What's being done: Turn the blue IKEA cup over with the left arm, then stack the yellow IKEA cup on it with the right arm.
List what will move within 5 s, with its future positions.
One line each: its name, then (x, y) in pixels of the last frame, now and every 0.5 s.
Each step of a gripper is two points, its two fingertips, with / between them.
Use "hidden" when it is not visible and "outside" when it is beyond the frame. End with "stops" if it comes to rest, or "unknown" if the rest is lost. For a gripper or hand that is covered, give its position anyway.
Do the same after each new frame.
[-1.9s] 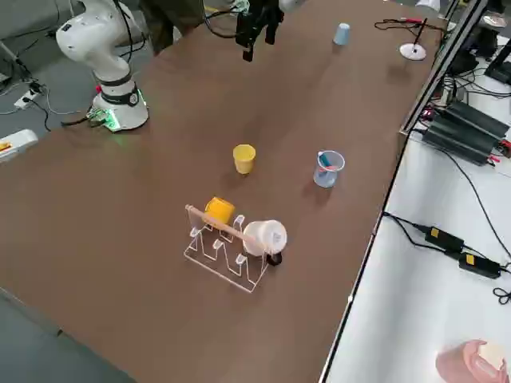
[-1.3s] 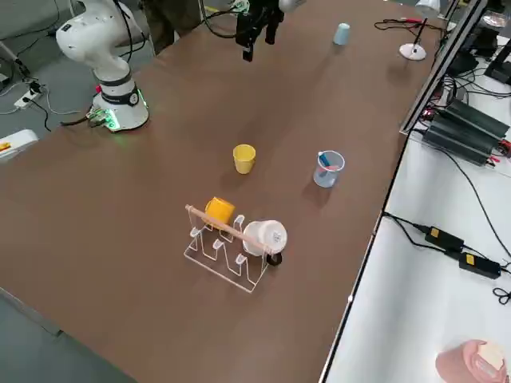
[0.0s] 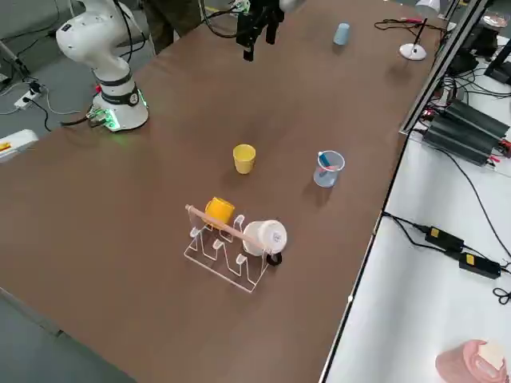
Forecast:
light blue cup: (342, 34) (342, 34) (342, 34) (342, 34) (342, 34) (342, 34) (343, 35) (343, 35) (354, 24) (355, 14) (350, 12)
robot's left gripper: outside outside/(366, 3) (340, 12)/(355, 19) (340, 21)/(354, 27) (339, 28)/(353, 34) (337, 33)/(351, 39) (334, 37)/(348, 43) (335, 38)/(346, 43) (346, 28)/(356, 32) (348, 16)/(358, 23) (346, 12)/(358, 18)
robot's right gripper: (249, 59)/(269, 43) (250, 59)/(270, 43) (251, 58)/(271, 42) (251, 58)/(271, 42) (251, 58)/(271, 43) (251, 59)/(271, 43) (251, 58)/(271, 43) (251, 58)/(271, 43) (251, 59)/(271, 43) (251, 61)/(270, 45) (251, 75)/(269, 59)

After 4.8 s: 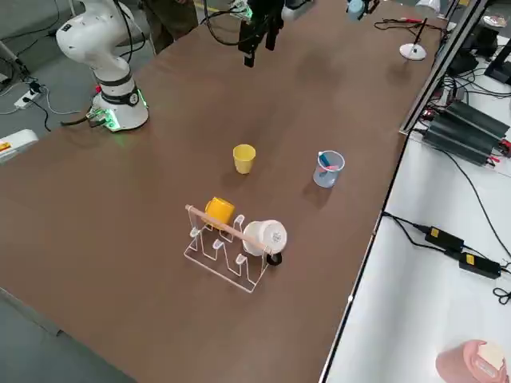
light blue cup: (355, 8) (342, 19) (328, 30) (315, 41) (306, 50) (297, 59) (293, 64) (293, 66) (292, 68) (291, 71) (291, 73)
yellow cup: (244, 159) (244, 159) (244, 159) (244, 159) (244, 159) (244, 159) (244, 159) (244, 159) (244, 160) (253, 157) (266, 147)
robot's left gripper: (347, 13)/(358, 19) (349, 12)/(362, 16) (335, 21)/(346, 26) (317, 39)/(325, 47) (304, 49)/(310, 58) (299, 58)/(304, 67) (296, 59)/(301, 69) (295, 59)/(301, 69) (293, 63)/(300, 71) (291, 65)/(299, 74) (292, 55)/(301, 64)
robot's right gripper: (250, 65)/(269, 49) (246, 93)/(261, 76) (241, 130)/(254, 112) (236, 173)/(250, 155) (242, 166)/(254, 149) (240, 168)/(251, 151) (240, 169)/(252, 153) (237, 172)/(247, 156) (236, 175)/(244, 163) (243, 171)/(243, 170) (262, 154)/(262, 154)

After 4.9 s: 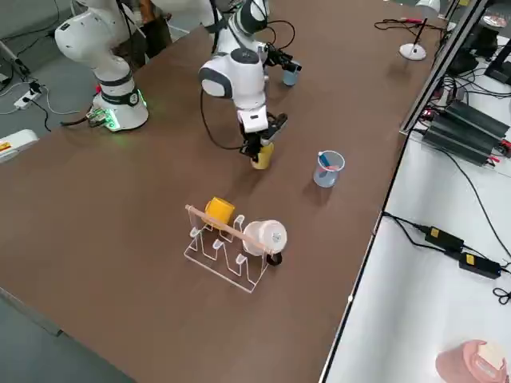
yellow cup: (262, 154) (283, 119) (304, 84) (308, 67) (303, 61) (298, 59) (294, 58) (292, 62) (292, 68) stops
robot's left gripper: (292, 59)/(300, 69) (295, 34)/(305, 42) (325, 5)/(338, 7) outside outside outside outside outside outside stops
robot's right gripper: (256, 161)/(257, 160) (283, 127)/(284, 126) (303, 88)/(303, 87) (305, 74)/(305, 74) (299, 63)/(299, 63) (295, 60)/(295, 60) (288, 60)/(289, 60) (290, 61)/(293, 59) (291, 62)/(296, 58) (302, 78)/(314, 68) (295, 133)/(305, 118)

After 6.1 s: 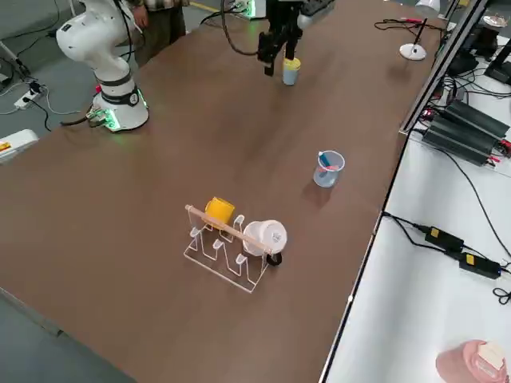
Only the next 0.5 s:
robot's right gripper: (269, 74)/(288, 59) (267, 49)/(288, 35)

